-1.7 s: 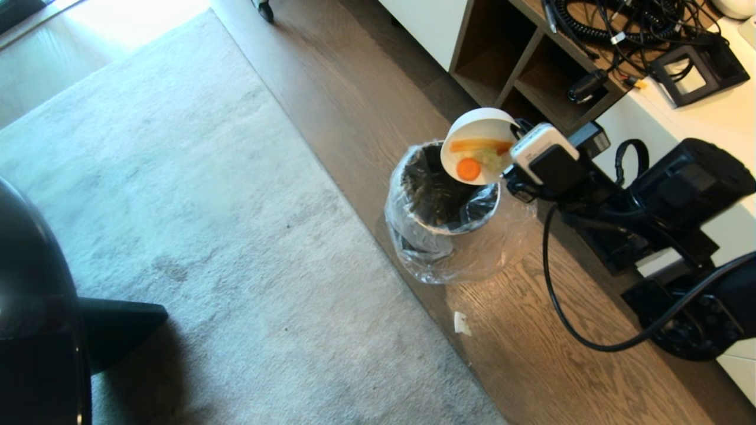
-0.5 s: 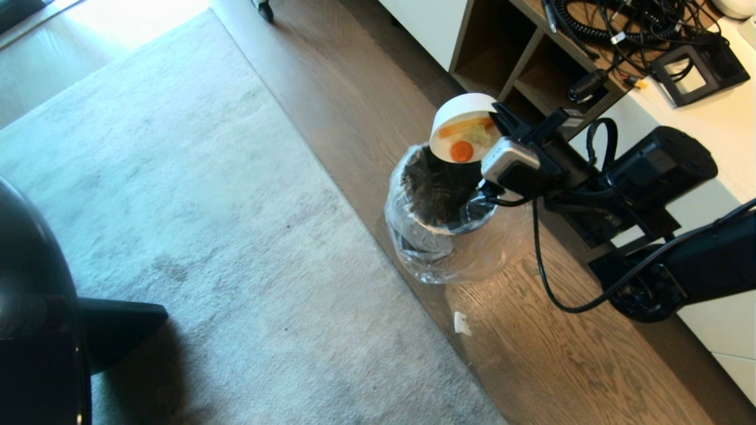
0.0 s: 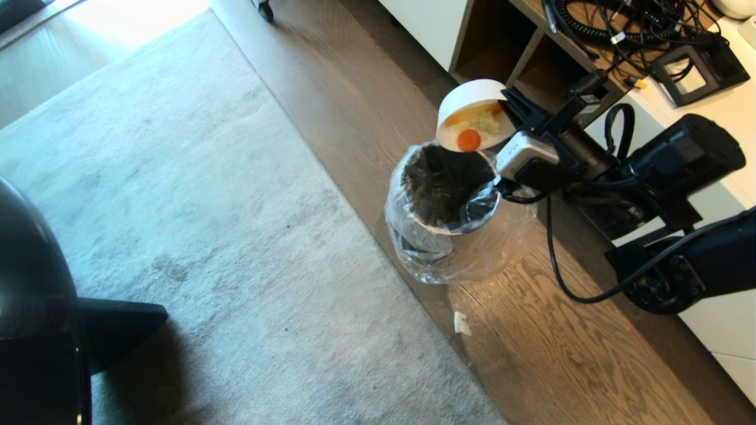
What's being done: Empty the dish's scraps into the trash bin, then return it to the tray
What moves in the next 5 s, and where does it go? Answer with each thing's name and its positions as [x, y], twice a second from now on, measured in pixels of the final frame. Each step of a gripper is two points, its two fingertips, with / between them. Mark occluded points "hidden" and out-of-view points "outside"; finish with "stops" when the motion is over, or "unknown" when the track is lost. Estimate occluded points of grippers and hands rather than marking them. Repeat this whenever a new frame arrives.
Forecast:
white bowl: [477, 116] [484, 94] [493, 73] [502, 52] [503, 18] [510, 0] [528, 0] [535, 0] hidden hidden hidden
round carrot slice: [469, 141] [472, 122] [456, 169] [439, 218] stops
orange food strip: [468, 113] [474, 92] [481, 76] [486, 59] [480, 26] [479, 5] [490, 1] [453, 139] [436, 207] [439, 214] [442, 221]
pale green lettuce scraps: [486, 123] [489, 105] [493, 92] [496, 78] [494, 44] [499, 19] [516, 8] [518, 14] hidden hidden hidden
robot's right gripper: [502, 94]/[503, 92] [514, 69]/[515, 67] [530, 43]/[532, 41] [543, 22]/[545, 20] outside outside outside outside outside outside outside

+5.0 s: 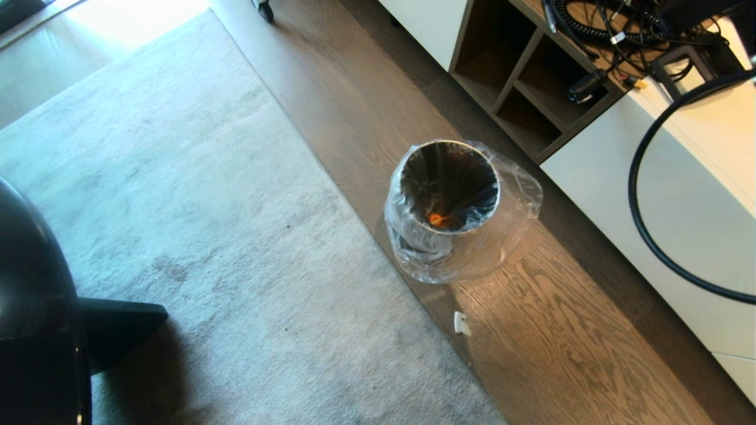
white bowl: hidden hidden hidden hidden hidden hidden hidden hidden hidden [535, 92] [533, 171]
pale green lettuce scraps: hidden hidden [508, 38] [467, 128] [432, 207] stops
robot's right gripper: outside outside outside outside outside outside outside outside outside [583, 46]/[586, 44] [563, 143]/[565, 141]

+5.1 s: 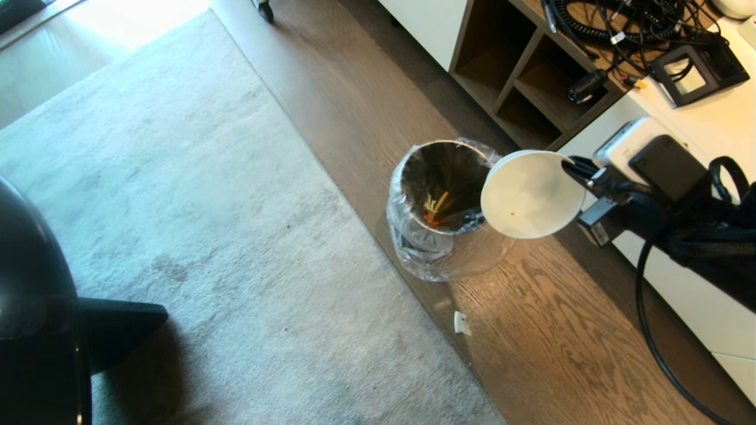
white bowl: [533, 194] [576, 274] [635, 323] [675, 387] [693, 424] [716, 424] stops
robot's right gripper: [564, 163]/[566, 161] [600, 245]/[601, 244] [665, 296]/[666, 295] [722, 376]/[725, 375] outside outside stops

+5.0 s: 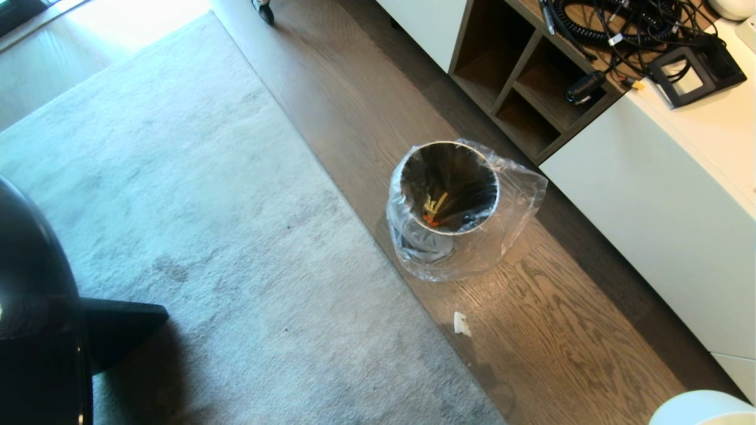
round carrot slice: [430, 220] [430, 220] [430, 220] [430, 220] [430, 220] [429, 229] [427, 243] hidden hidden hidden hidden
pale green lettuce scraps: [431, 205] [431, 205] [431, 205] [431, 205] [431, 205] [429, 216] [427, 232] [424, 249] [423, 266] [423, 281] [426, 297]

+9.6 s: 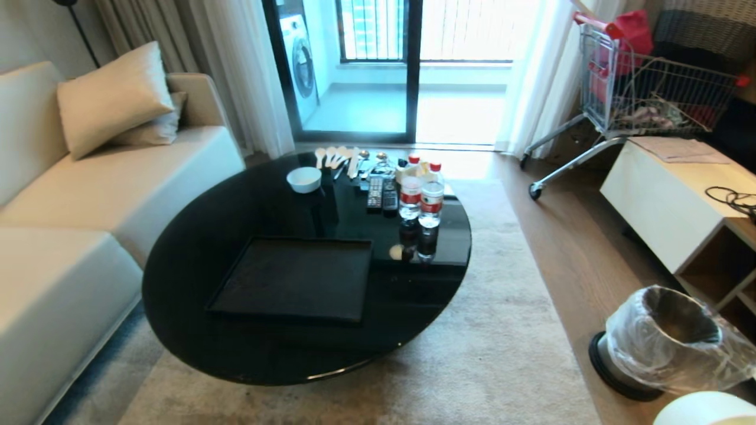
white bowl: [719, 424] [719, 424] [719, 424] [719, 424] [719, 424] [719, 424] [726, 424] [728, 391] [662, 352] [577, 312] [494, 277]
robot's right gripper: outside outside outside outside outside outside outside outside [710, 297]/[712, 296] [588, 257]/[589, 256] [519, 261]/[520, 261]

